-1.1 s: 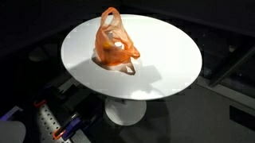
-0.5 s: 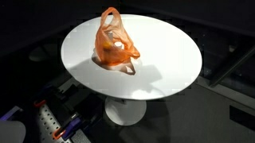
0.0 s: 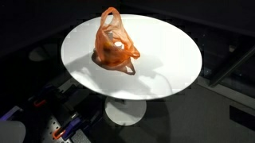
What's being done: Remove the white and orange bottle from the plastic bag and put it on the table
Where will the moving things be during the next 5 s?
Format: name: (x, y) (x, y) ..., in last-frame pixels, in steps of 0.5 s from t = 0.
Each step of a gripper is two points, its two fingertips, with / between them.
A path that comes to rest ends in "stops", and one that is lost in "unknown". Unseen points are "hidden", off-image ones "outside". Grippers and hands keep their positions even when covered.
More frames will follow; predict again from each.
white and orange bottle: (119, 51) (119, 51) (119, 51) (119, 51) (119, 51) (119, 51) (119, 51) (119, 51) (119, 49) (122, 44) (124, 38)
gripper: outside outside outside outside (128, 13)/(107, 7) (131, 32)/(116, 25) (131, 41)/(117, 34) (129, 46)/(115, 39) (125, 48)/(113, 42) (122, 48)/(116, 45) (124, 37)/(117, 34)

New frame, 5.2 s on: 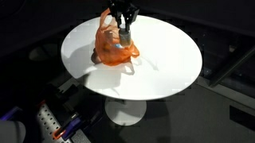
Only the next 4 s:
white and orange bottle: (125, 36) (131, 45) (138, 55) (143, 62) (142, 65) (142, 67) stops
gripper: (127, 31)/(121, 28) (146, 31)/(138, 27) (150, 47)/(143, 42) (146, 59)/(140, 54) (145, 65)/(139, 59) (146, 57)/(133, 47) (136, 36)/(120, 29) (119, 19)/(102, 14) outside

